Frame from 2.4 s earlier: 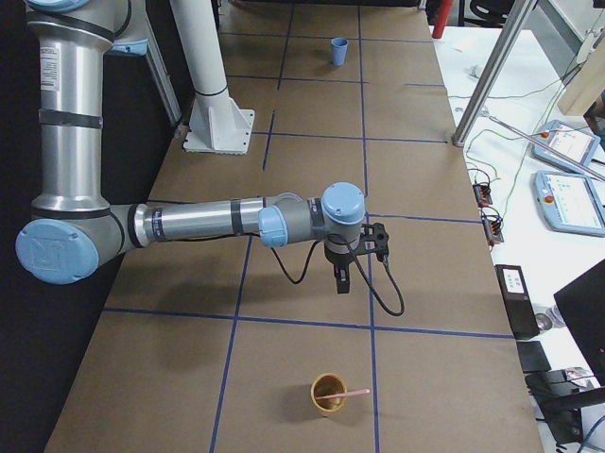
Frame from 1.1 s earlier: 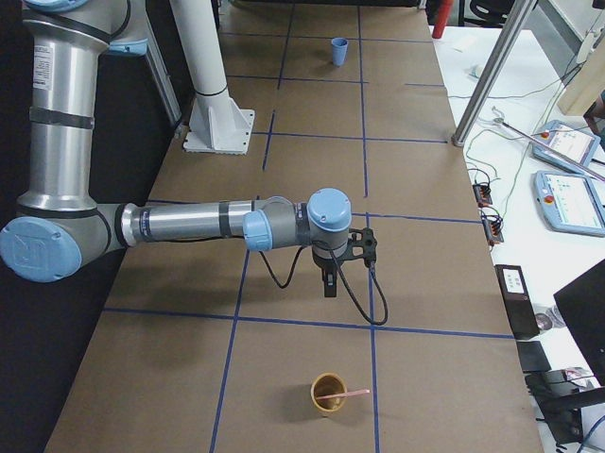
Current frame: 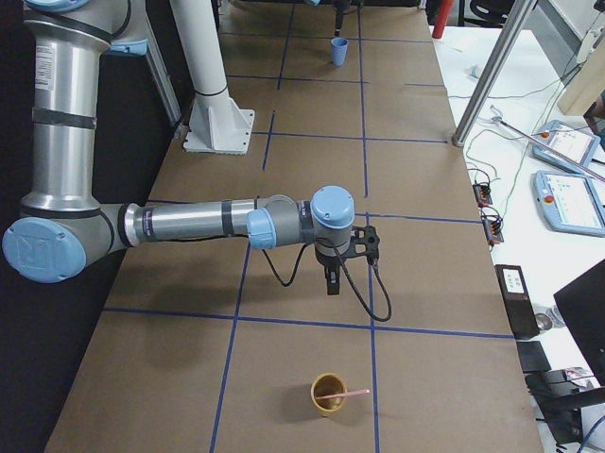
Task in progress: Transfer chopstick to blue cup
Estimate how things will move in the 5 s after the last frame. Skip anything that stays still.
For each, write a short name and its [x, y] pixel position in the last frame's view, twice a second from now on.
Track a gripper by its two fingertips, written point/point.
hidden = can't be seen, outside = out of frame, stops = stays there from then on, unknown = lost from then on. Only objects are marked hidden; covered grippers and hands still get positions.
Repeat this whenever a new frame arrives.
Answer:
blue cup: [339, 52] [339, 52] [337, 67] [333, 92] [330, 116] [327, 124] stops
robot's left gripper: [337, 33]/[337, 40] [338, 40]/[338, 45] [345, 49]/[345, 50] [338, 84]/[338, 84] [329, 108]/[329, 108] [325, 116]/[325, 116] [326, 109]/[326, 114] [329, 95]/[330, 104] stops
robot's right gripper: [330, 258]/[332, 289] [330, 258]/[332, 289] [330, 257]/[333, 288] [330, 255]/[333, 286] [332, 252]/[335, 283] [332, 251]/[334, 281] [332, 253]/[334, 284] [347, 295]/[349, 330] [358, 353]/[357, 393] [355, 365]/[352, 404] [355, 371]/[350, 406]

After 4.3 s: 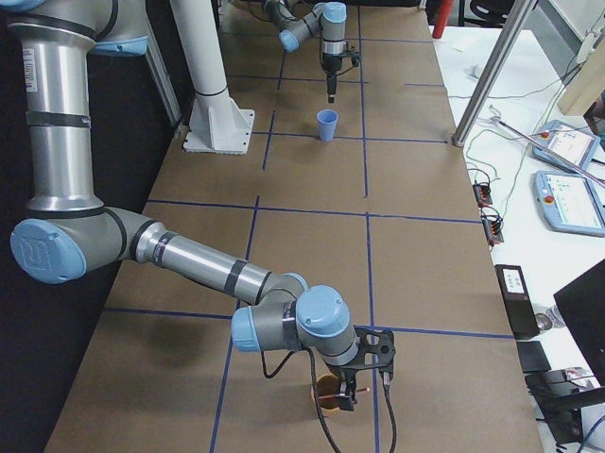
pink chopstick: [342, 394] [342, 394] [342, 394] [342, 394] [350, 383] [359, 334] [369, 254] [371, 171] [356, 97] [342, 83] [337, 93]
robot's left gripper: [329, 95]/[330, 103] [329, 95]/[330, 103] [329, 95]/[330, 104] [328, 95]/[329, 104] [328, 96]/[329, 105] [327, 96]/[329, 105] [327, 96]/[328, 105] [328, 96]/[329, 105] [342, 85]/[344, 93] [351, 73]/[355, 79] [351, 71]/[355, 78]
robot's right gripper: [357, 360]/[354, 400] [354, 370]/[349, 407] [355, 377]/[351, 408] [358, 383]/[354, 408] [368, 381]/[367, 385] [377, 352]/[377, 356] [393, 268]/[393, 271] [389, 164]/[389, 166] [365, 90]/[365, 93] [349, 79]/[349, 81] [350, 90]/[350, 93]

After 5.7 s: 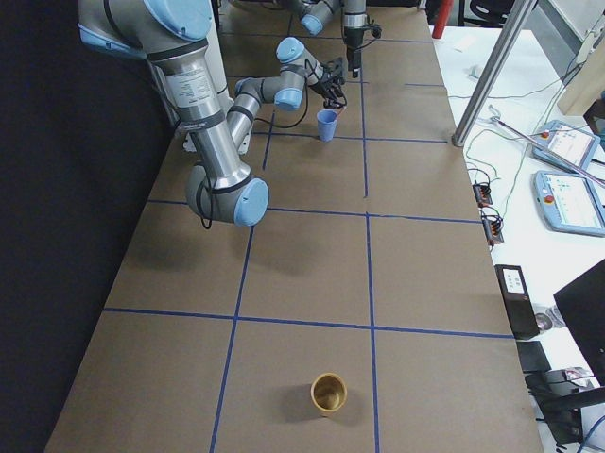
robot's left gripper: [350, 72]/[354, 79] [348, 71]/[351, 78] [356, 48]/[353, 56] [370, 2]/[364, 12] outside outside outside stops
robot's right gripper: [341, 98]/[341, 106] [342, 101]/[341, 122] [364, 170]/[368, 192] [373, 272]/[385, 303] [368, 296]/[380, 330] [367, 295]/[378, 329] [351, 289]/[360, 322] [334, 288]/[342, 321] [331, 284]/[340, 317] [331, 283]/[338, 316] [333, 283]/[335, 316]

